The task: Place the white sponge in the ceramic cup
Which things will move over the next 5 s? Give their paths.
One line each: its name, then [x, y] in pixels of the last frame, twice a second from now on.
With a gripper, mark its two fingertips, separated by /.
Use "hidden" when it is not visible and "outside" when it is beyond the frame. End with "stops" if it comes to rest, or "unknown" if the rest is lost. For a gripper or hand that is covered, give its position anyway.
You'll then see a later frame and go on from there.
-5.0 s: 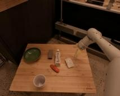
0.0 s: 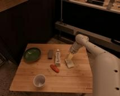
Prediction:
robot's right gripper: [67, 60]/[68, 53] [68, 62]/[70, 53] [68, 64]/[70, 56] [69, 65]/[69, 57] stops

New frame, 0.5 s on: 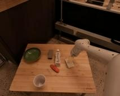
robot's right gripper: [68, 62]/[70, 53] [68, 64]/[70, 56] [69, 65]/[69, 57] stops

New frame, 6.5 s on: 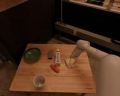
robot's right gripper: [69, 65]/[70, 57] [69, 65]/[70, 57] [69, 65]/[70, 57] [69, 65]/[70, 57] [69, 65]/[70, 57] [69, 65]/[70, 57] [69, 64]/[70, 58] [69, 62]/[70, 60] [69, 60]/[69, 59] stops

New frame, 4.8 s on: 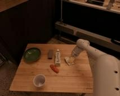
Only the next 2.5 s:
robot's right gripper: [69, 60]/[69, 59] [69, 60]/[69, 59] [69, 60]/[69, 59] [69, 61]/[69, 58] [69, 63]/[70, 56] [69, 63]/[70, 56]

